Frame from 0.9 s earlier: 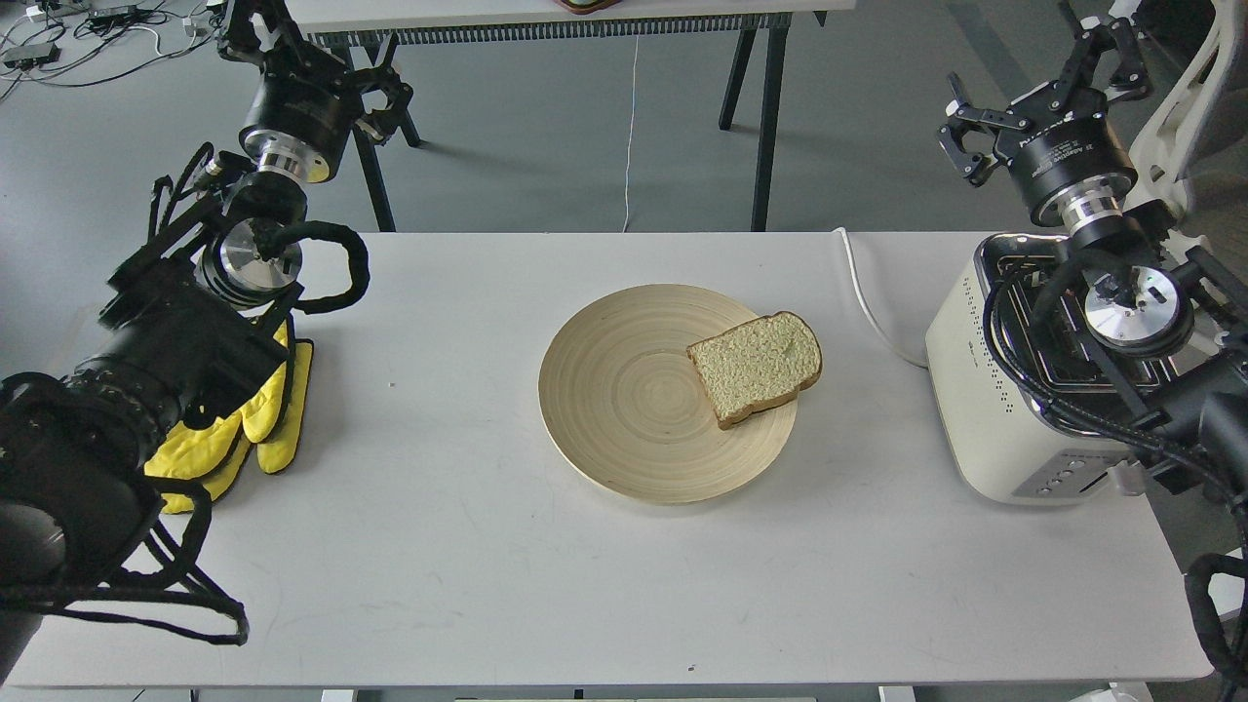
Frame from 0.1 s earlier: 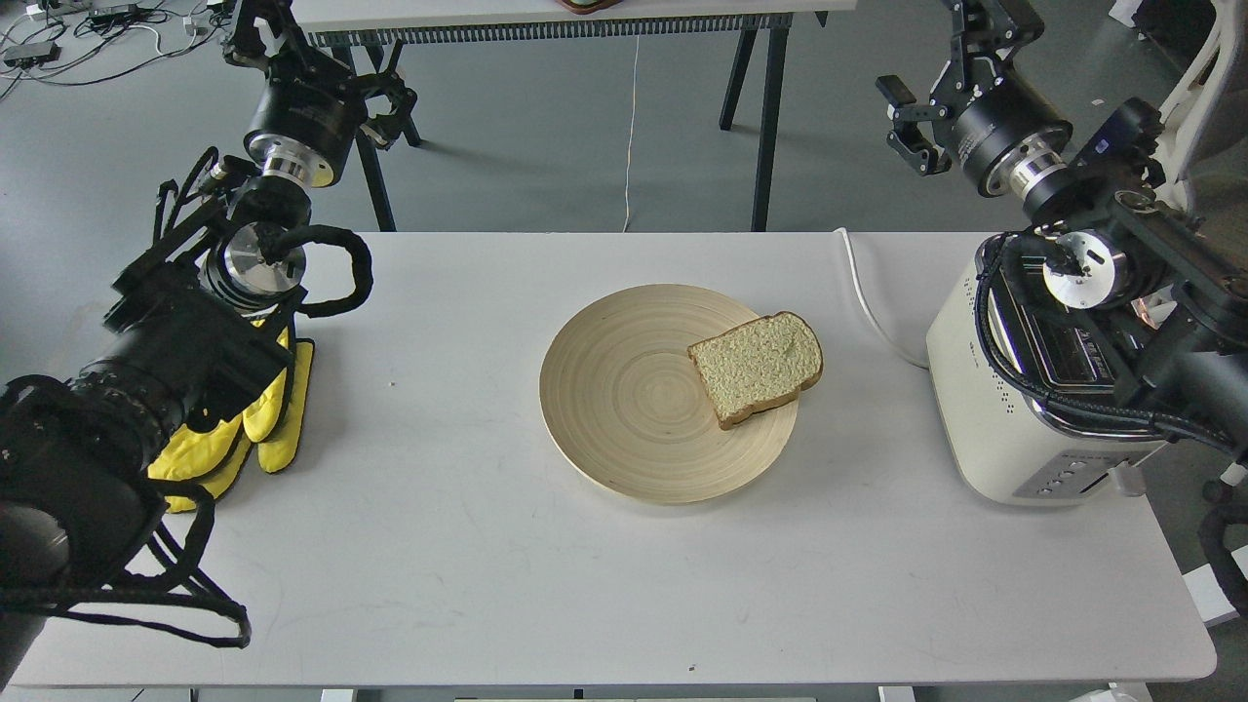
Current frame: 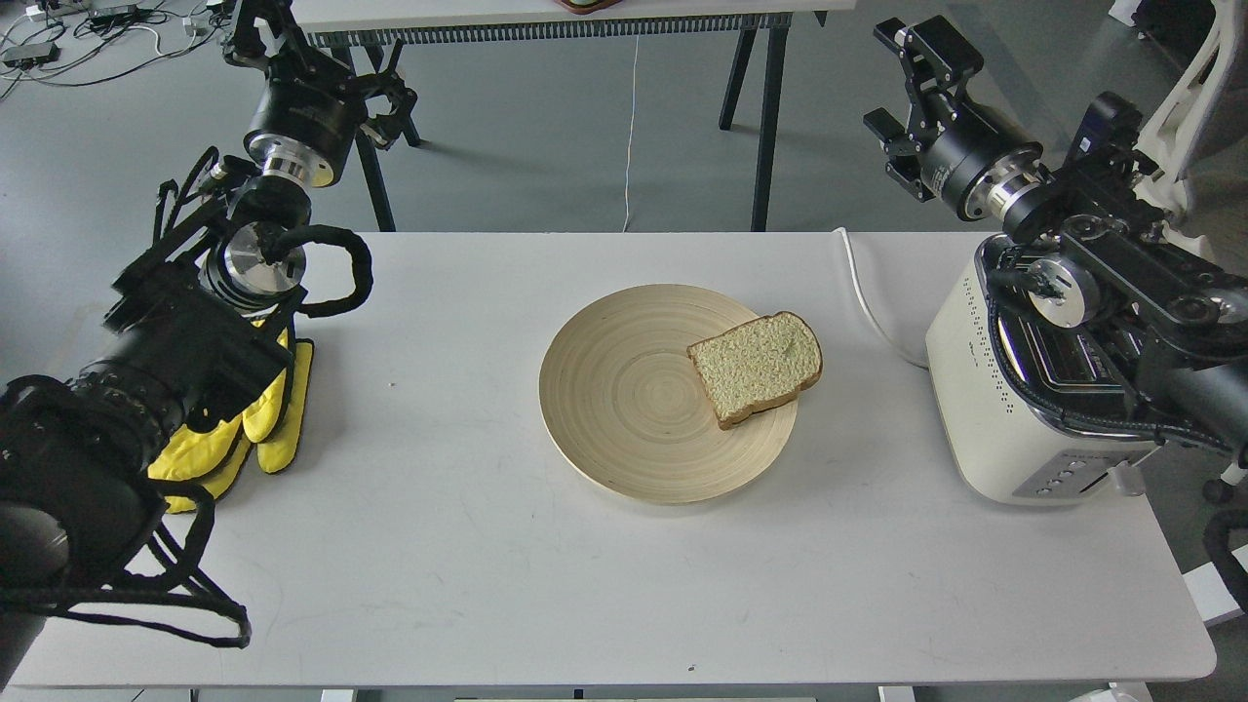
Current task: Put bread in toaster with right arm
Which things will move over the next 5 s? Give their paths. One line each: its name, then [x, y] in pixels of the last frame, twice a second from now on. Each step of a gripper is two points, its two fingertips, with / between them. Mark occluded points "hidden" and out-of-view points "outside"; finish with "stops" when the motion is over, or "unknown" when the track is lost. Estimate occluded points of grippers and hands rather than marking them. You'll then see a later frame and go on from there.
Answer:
slice of bread: [755, 367] [755, 367] [755, 367] [755, 367] [755, 367] [755, 367] [753, 360] [751, 350] [749, 339] [901, 179] [1099, 169]
robot's right gripper: [892, 29]/[875, 111] [804, 199]/[836, 244] [762, 268]/[807, 299] [765, 291]/[811, 321] [783, 296]/[829, 327] [799, 306]/[842, 338] [798, 324]/[829, 346] [803, 339]/[811, 344] [796, 320]/[798, 322] [905, 152]/[908, 154] [1171, 88]/[1175, 89]

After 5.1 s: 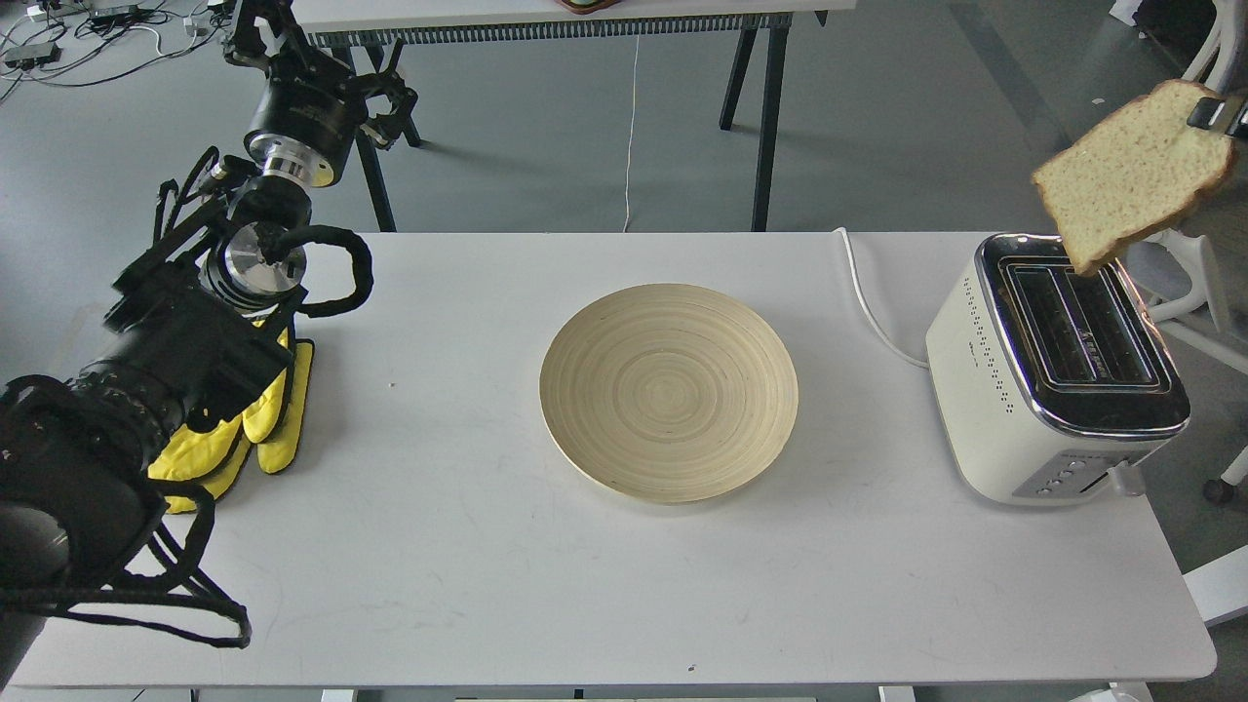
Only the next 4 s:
slice of bread: [1133, 174] [1162, 275] [1109, 275] [1100, 288] [1105, 290] [1112, 297] [1046, 320] stops
robot's right gripper: [1195, 103]/[1199, 104] [1229, 218]/[1234, 219] [1171, 218]/[1176, 219] [1153, 239]/[1168, 242] [1165, 245]/[1180, 248] [1168, 242]/[1215, 251] [1119, 177]/[1202, 199] outside/[1123, 0] outside/[1008, 16]

